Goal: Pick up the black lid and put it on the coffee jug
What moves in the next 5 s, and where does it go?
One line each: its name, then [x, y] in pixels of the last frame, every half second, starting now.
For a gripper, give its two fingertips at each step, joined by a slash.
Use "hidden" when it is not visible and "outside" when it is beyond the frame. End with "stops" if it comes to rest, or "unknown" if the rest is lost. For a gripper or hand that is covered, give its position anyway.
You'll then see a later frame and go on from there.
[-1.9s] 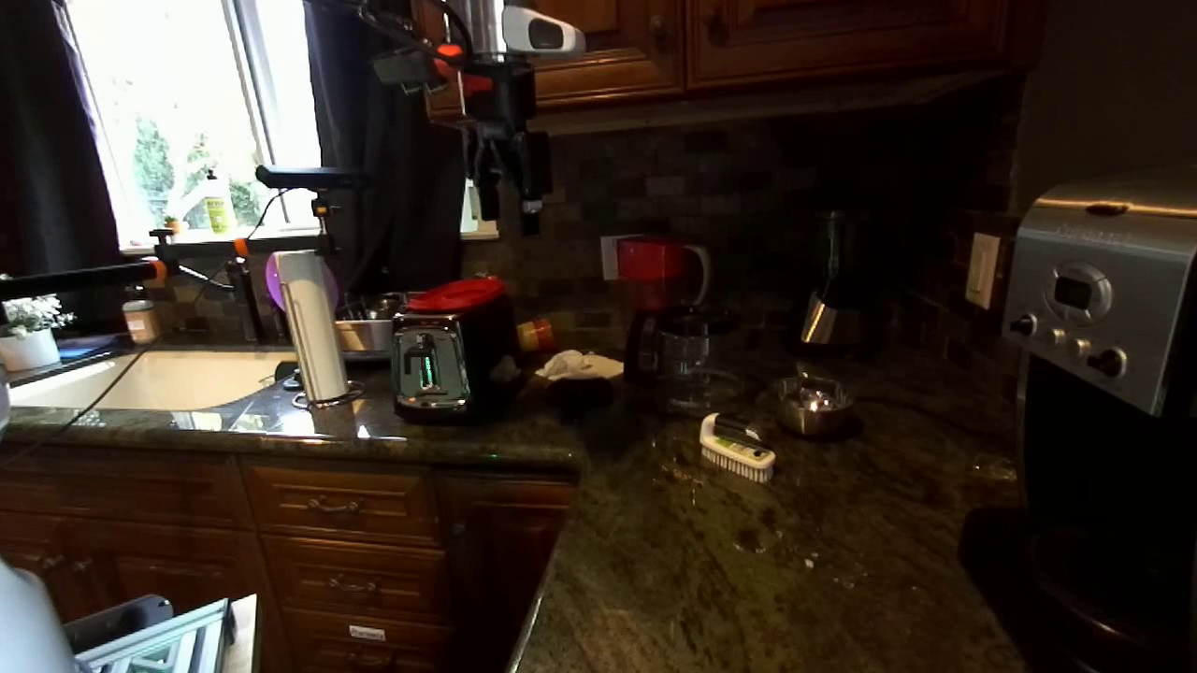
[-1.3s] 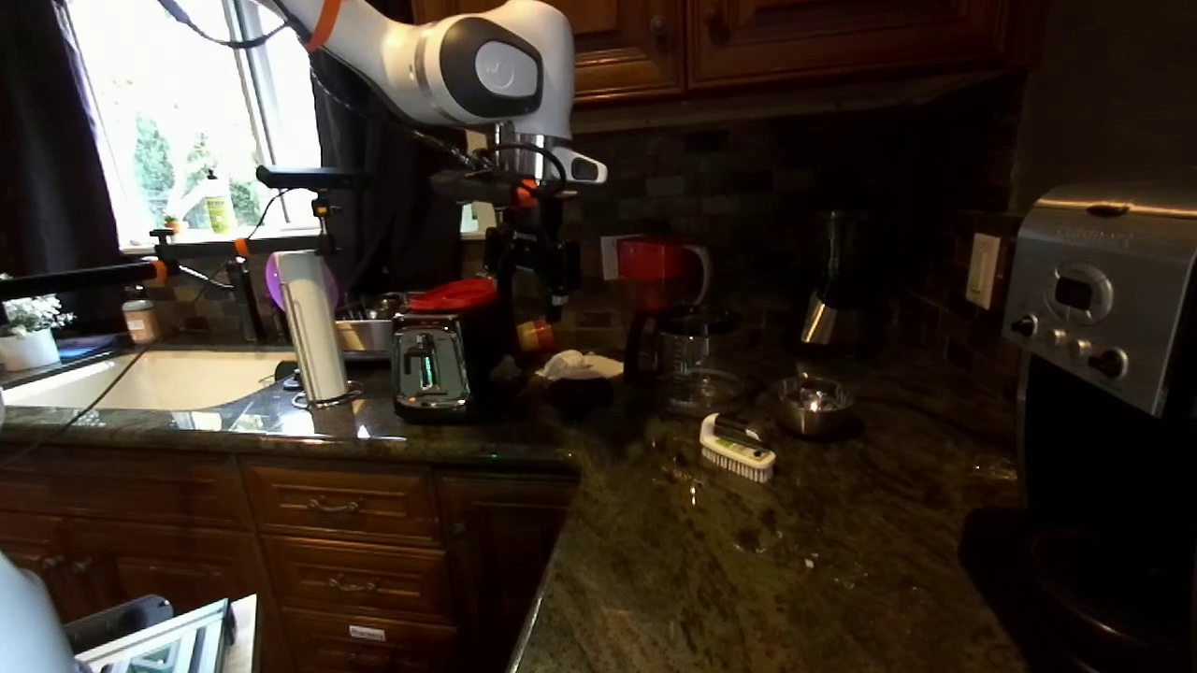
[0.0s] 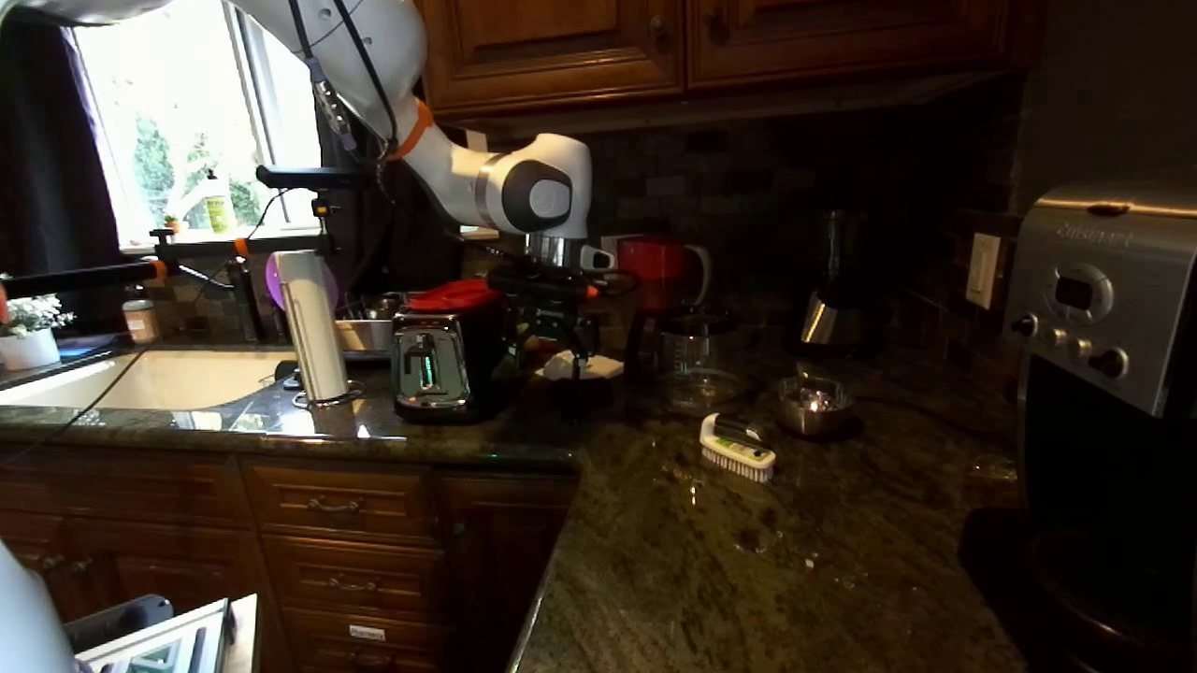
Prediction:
black lid: [580, 394] [580, 394] [580, 394] [580, 395] [579, 395] [578, 396] [571, 388] [563, 378] [563, 333] [567, 286] [570, 269]
gripper: [575, 379]/[523, 370] [591, 398]/[539, 395] [583, 388]/[534, 388] [595, 397]/[546, 397] [600, 412]/[558, 412] [599, 412]/[561, 412] [591, 410]/[573, 410] [567, 393]/[549, 393] [564, 348]/[546, 348] [559, 300]/[544, 299] [550, 290]/[537, 288]

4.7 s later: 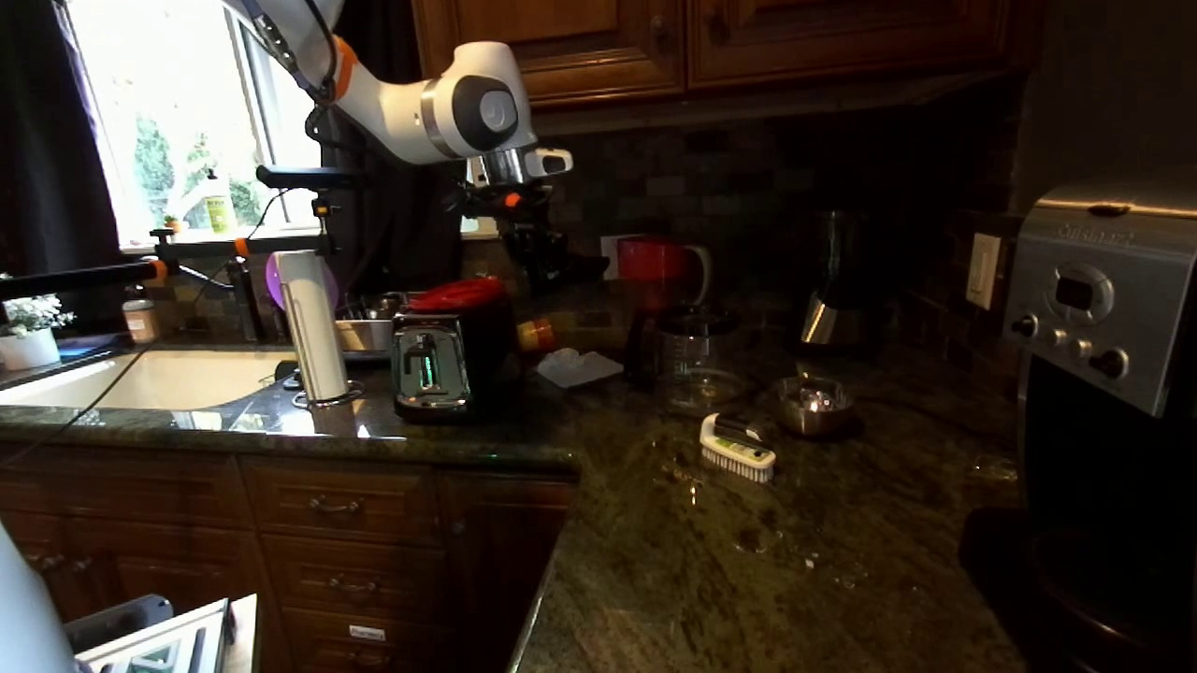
black lid: [569, 271] [570, 268] [598, 234] [633, 225] [637, 234] [627, 255] [644, 257] [661, 263] [673, 277] [686, 291] [682, 297]
gripper: [555, 291]/[541, 289] [552, 288]/[540, 285] [575, 249]/[568, 244] [606, 251]/[605, 246] [600, 257]/[601, 251] [585, 264]/[590, 255] [594, 266]/[601, 257] [644, 268]/[653, 260] [668, 278]/[677, 271] [667, 292]/[676, 285] [661, 309]/[667, 301]

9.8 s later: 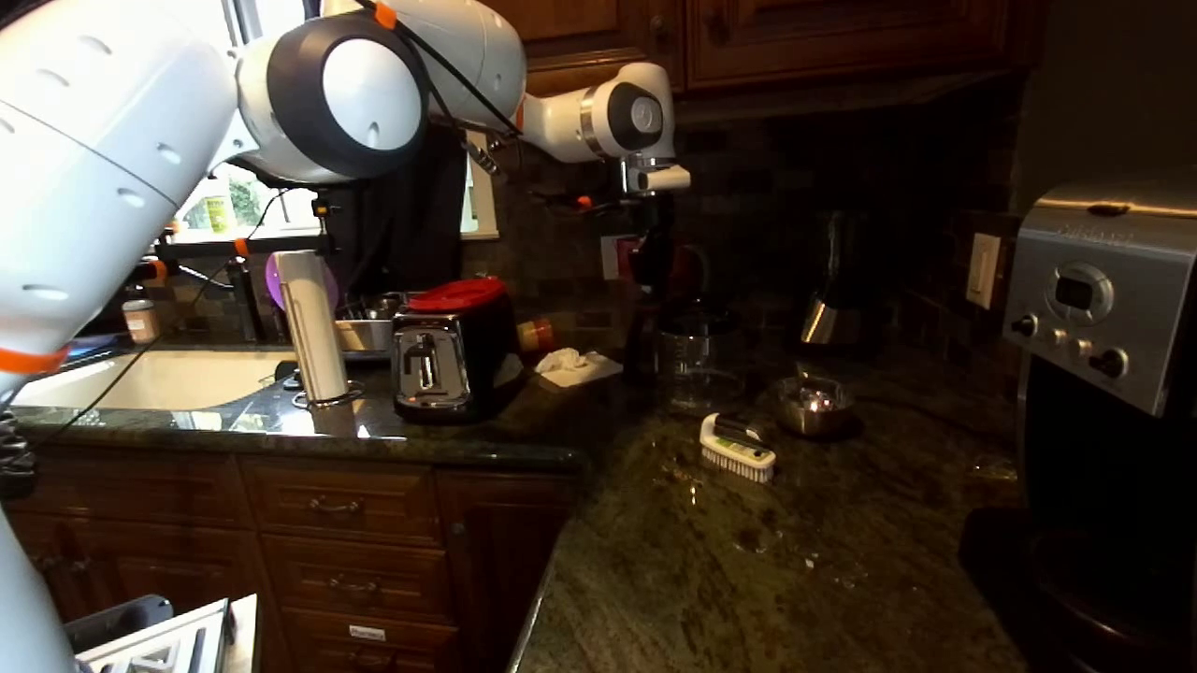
gripper: [655, 305]/[662, 301] [658, 310]/[664, 306] [660, 310]/[668, 306] [659, 307]/[667, 303] [657, 306]/[667, 302] [658, 306]/[667, 302] [652, 306]/[673, 297] [647, 303]/[676, 291] [651, 294]/[676, 279] [652, 291]/[678, 276] [648, 300]/[676, 290]

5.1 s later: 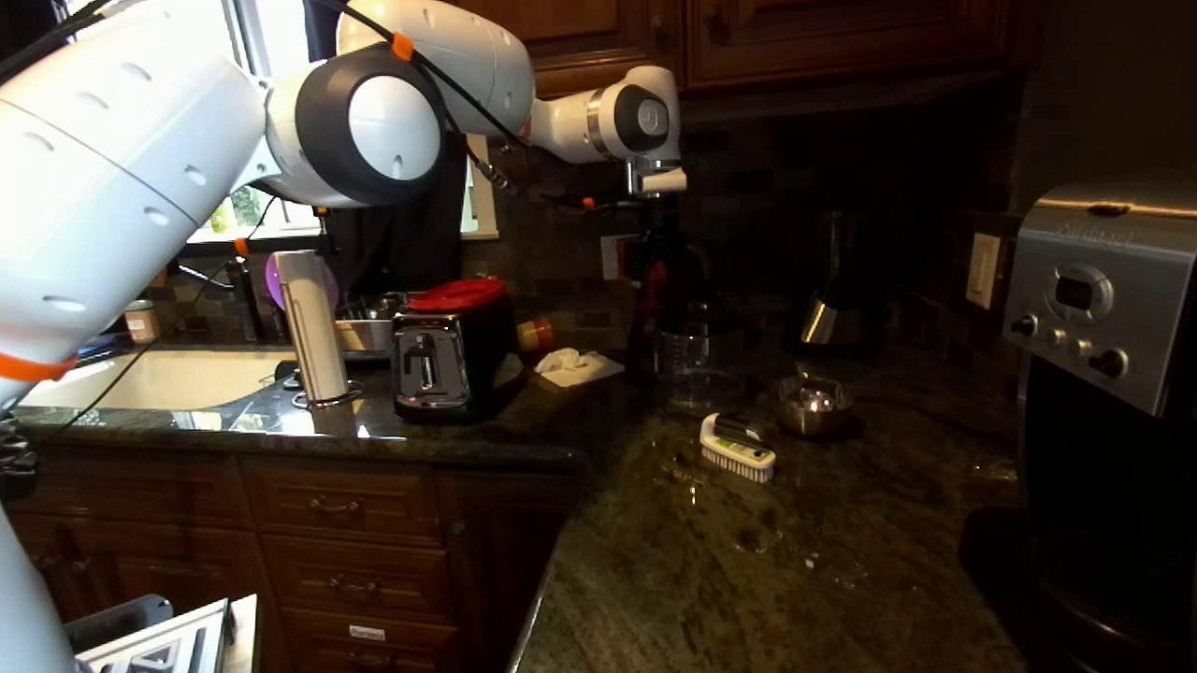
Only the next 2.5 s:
gripper: [647, 301]/[675, 292] [635, 306]/[665, 301] [629, 308]/[661, 306] [629, 314]/[663, 315] [632, 305]/[665, 304] [651, 282]/[674, 270]

